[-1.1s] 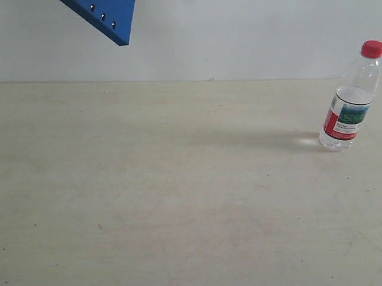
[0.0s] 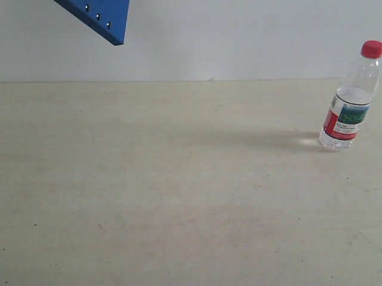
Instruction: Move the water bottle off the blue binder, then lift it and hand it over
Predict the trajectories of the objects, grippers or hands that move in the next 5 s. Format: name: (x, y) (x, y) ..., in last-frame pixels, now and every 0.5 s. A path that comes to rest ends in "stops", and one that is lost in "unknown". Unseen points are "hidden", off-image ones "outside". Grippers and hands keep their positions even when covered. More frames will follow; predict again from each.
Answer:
blue binder: (102, 16) (100, 15) (97, 14) (102, 14) (106, 14) (119, 14) (131, 16) (149, 16) (153, 17) (151, 19) (154, 21)

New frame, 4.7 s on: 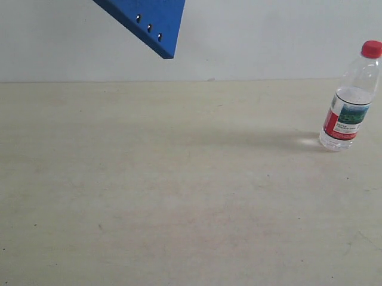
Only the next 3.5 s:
blue binder: (150, 20) (156, 21) (158, 21) (158, 22) (159, 22) (156, 24) (145, 27) (146, 27)

